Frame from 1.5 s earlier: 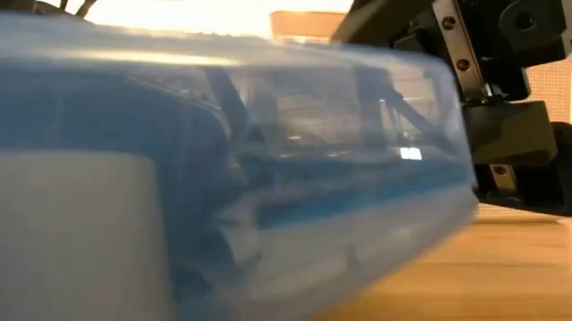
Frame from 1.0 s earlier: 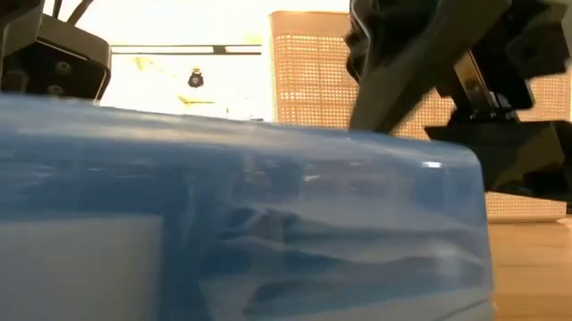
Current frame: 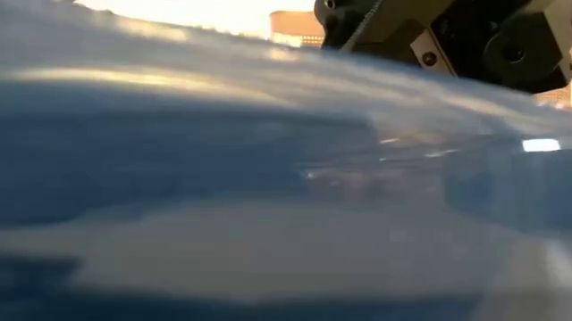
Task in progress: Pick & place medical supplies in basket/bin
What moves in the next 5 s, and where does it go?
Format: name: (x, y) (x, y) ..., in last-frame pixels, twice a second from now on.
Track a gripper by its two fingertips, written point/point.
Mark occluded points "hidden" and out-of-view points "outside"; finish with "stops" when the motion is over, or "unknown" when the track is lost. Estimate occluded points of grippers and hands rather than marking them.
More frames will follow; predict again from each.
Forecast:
blue first aid kit: (268, 196) (258, 188) (248, 180) (250, 186) (254, 196) (259, 205) (263, 198) (266, 191) (270, 187) (274, 183) (282, 164)
left gripper: (22, 152)/(36, 245) (22, 152)/(36, 245) (22, 152)/(36, 245) (24, 153)/(36, 246) (25, 154)/(36, 248) (27, 156)/(36, 250) (30, 156)/(37, 250) (34, 156)/(39, 250) (37, 156)/(42, 250) (45, 156)/(47, 251) (68, 156)/(63, 255)
right gripper: (326, 89)/(393, 152) (340, 75)/(410, 152) (355, 61)/(426, 152) (350, 67)/(421, 154) (340, 78)/(412, 157) (331, 89)/(402, 160) (346, 86)/(412, 150) (362, 82)/(423, 140) (374, 79)/(430, 134) (382, 70)/(434, 128) (389, 45)/(438, 107)

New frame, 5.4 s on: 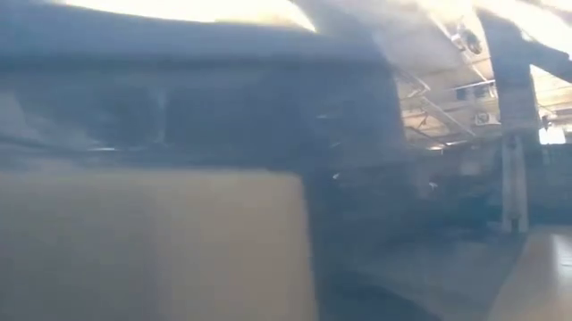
blue first aid kit: (286, 160) (323, 160) (359, 160) hidden hidden hidden hidden hidden hidden hidden hidden
left gripper: (89, 156)/(80, 259) (127, 161)/(109, 262) (165, 167)/(138, 266) outside outside outside outside outside (214, 0)/(192, 0) (169, 0)/(138, 0) (169, 7)/(140, 0)
right gripper: outside outside (262, 78)/(335, 116) outside outside (380, 45)/(433, 58) outside outside outside (432, 0)/(450, 0) (456, 10)/(476, 7)

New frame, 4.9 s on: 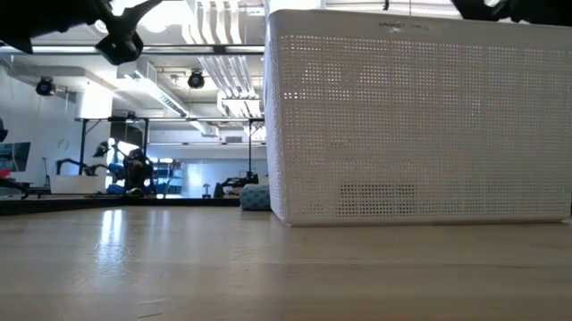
white mesh basket: (422, 120) (428, 120) (438, 117) (418, 117) (377, 108) (378, 104) (301, 89) (241, 78) stops
left gripper: (164, 0)/(134, 0) (183, 32)/(161, 3) (191, 51)/(181, 16) (192, 55)/(184, 22) (191, 56)/(184, 22) (192, 55)/(183, 22) outside outside outside outside outside
right gripper: (442, 0)/(465, 0) (494, 36)/(509, 31) (488, 22)/(509, 49) (495, 30)/(509, 49) (471, 31)/(484, 49) (472, 31)/(485, 49) (453, 26)/(467, 47) (438, 22)/(451, 45) (441, 15)/(455, 45) (450, 13)/(463, 45) (455, 15)/(469, 45)

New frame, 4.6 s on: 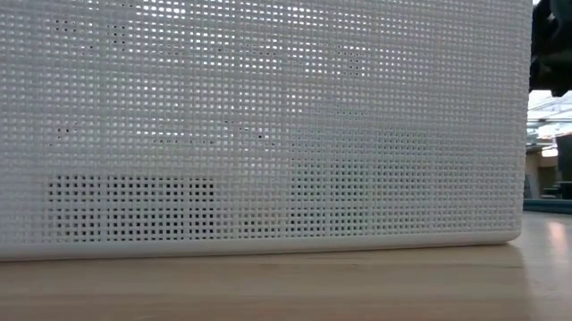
white mesh basket: (241, 78) (245, 76) (250, 73) (253, 71) (257, 70) (259, 69) (259, 69) (259, 69) (259, 69) (264, 71) (272, 75)
right gripper: (451, 13)/(465, 45) (457, 15)/(470, 45) (462, 17)/(475, 45) (466, 18)/(480, 45) (470, 18)/(484, 45) (474, 18)/(487, 45) (474, 18)/(487, 45) (474, 18)/(487, 45) (474, 18)/(487, 45) (476, 18)/(489, 45) (480, 18)/(493, 45)

